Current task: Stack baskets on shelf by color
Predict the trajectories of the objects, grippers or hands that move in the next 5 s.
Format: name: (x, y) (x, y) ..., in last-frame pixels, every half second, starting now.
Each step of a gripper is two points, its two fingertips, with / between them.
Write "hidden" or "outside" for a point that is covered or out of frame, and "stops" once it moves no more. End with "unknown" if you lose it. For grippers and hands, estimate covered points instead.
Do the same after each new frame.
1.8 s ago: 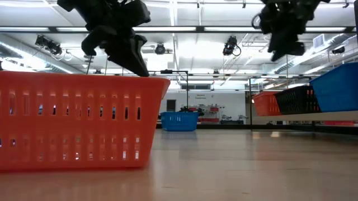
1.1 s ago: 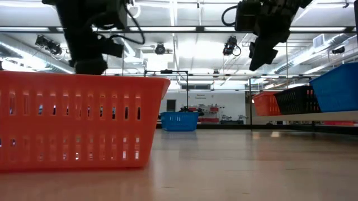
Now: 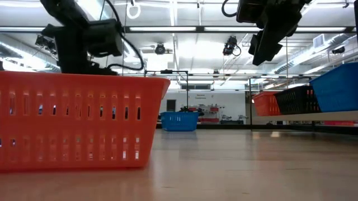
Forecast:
black plastic basket: (97, 126) (113, 124) (142, 96) (154, 71) (153, 43) (164, 38) (191, 42) (222, 43) (252, 46) (273, 51) (281, 59)
robot's left gripper: (89, 124)/(87, 127) (99, 120)/(95, 122) (125, 94)/(124, 95) (111, 75)/(109, 76) (104, 31)/(103, 32) (122, 36)/(117, 37) (155, 37)/(150, 39) (167, 36)/(166, 37) (168, 38)/(167, 39) (166, 44)/(165, 44) (166, 44)/(165, 44)
robot's right gripper: (260, 53)/(255, 64) (260, 53)/(255, 64) (231, 37)/(225, 45) (219, 22)/(209, 26) outside/(198, 5) (213, 12)/(210, 13) (229, 34)/(228, 34) (265, 51)/(264, 52) (262, 32)/(261, 32) (318, 37)/(316, 37) (310, 45)/(308, 45)

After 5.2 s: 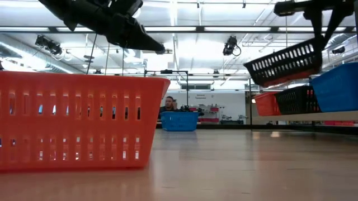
black plastic basket: (284, 62) (291, 56) (300, 57) (309, 58) (317, 61) (317, 70) (316, 78) (313, 85) (310, 93) (309, 98) (309, 98)
robot's left gripper: (164, 48)/(163, 48) (163, 50)/(163, 50) (164, 49)/(164, 49) (168, 37)/(169, 36) (169, 15)/(170, 13) (166, 8)/(167, 6) (166, 7)/(167, 5) (166, 8)/(167, 5) (165, 10)/(166, 8) (162, 7)/(164, 4) (160, 4)/(161, 1)
robot's right gripper: (322, 51)/(320, 51) (331, 45)/(329, 45) (346, 46)/(344, 46) (344, 41)/(342, 41) outside outside outside outside/(351, 63) (330, 27)/(320, 24) (248, 17)/(243, 15) (205, 47)/(201, 47)

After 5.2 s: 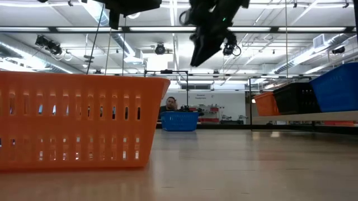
black plastic basket: (309, 98) (309, 98) (309, 98) (309, 98) (309, 98) (309, 98) (309, 98) (309, 98) (309, 98) (314, 97) (317, 97)
blue plastic basket: (180, 121) (180, 121) (180, 121) (181, 121) (186, 120) (190, 119) (219, 98) (263, 65) (308, 31) (330, 48) (340, 58)
robot's left gripper: (160, 4)/(161, 0) outside outside outside outside outside outside outside outside outside outside
robot's right gripper: (195, 65)/(192, 65) (185, 96)/(184, 96) (182, 104)/(181, 104) (181, 104)/(179, 104) (182, 120)/(181, 119) (197, 117)/(196, 117) (234, 76)/(233, 76) (289, 23)/(287, 23) outside outside outside

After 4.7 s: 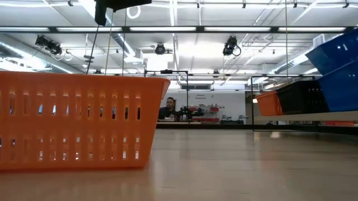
blue plastic basket: (339, 55) (341, 59) (344, 64) (344, 64) (345, 65) (347, 69) stops
robot's right gripper: outside outside outside outside (357, 53)/(348, 54) outside/(355, 50) outside outside outside outside outside

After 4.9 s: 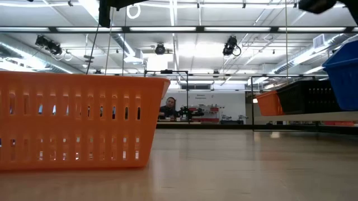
blue plastic basket: (347, 69) (346, 72) (344, 75) (343, 77) (343, 77) (344, 77) (346, 78) (353, 74) (356, 76) stops
robot's right gripper: outside outside/(354, 59) (347, 54)/(341, 55) (349, 67)/(342, 67) (357, 41)/(334, 46) outside/(351, 45) outside outside outside outside outside

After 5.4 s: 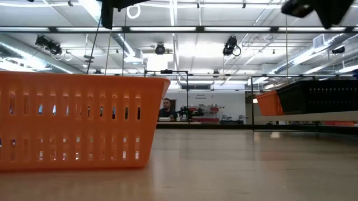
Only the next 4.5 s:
orange plastic basket: (77, 120) (77, 120) (77, 120) (77, 120) (77, 120) (77, 120) (77, 120) (87, 120) (112, 120) (138, 120)
robot's left gripper: outside (161, 4)/(163, 0) (162, 18)/(164, 16) (180, 36)/(183, 33) (196, 49)/(199, 46) (136, 36)/(138, 34) (45, 48)/(49, 43) outside outside (17, 107)/(17, 107)
robot's right gripper: (337, 26)/(330, 30) outside (227, 35)/(223, 37) (214, 34)/(211, 35) (208, 44)/(206, 45) (206, 33)/(205, 34) (209, 14)/(209, 16) (207, 10)/(208, 12) (207, 6)/(208, 9) outside/(216, 3)

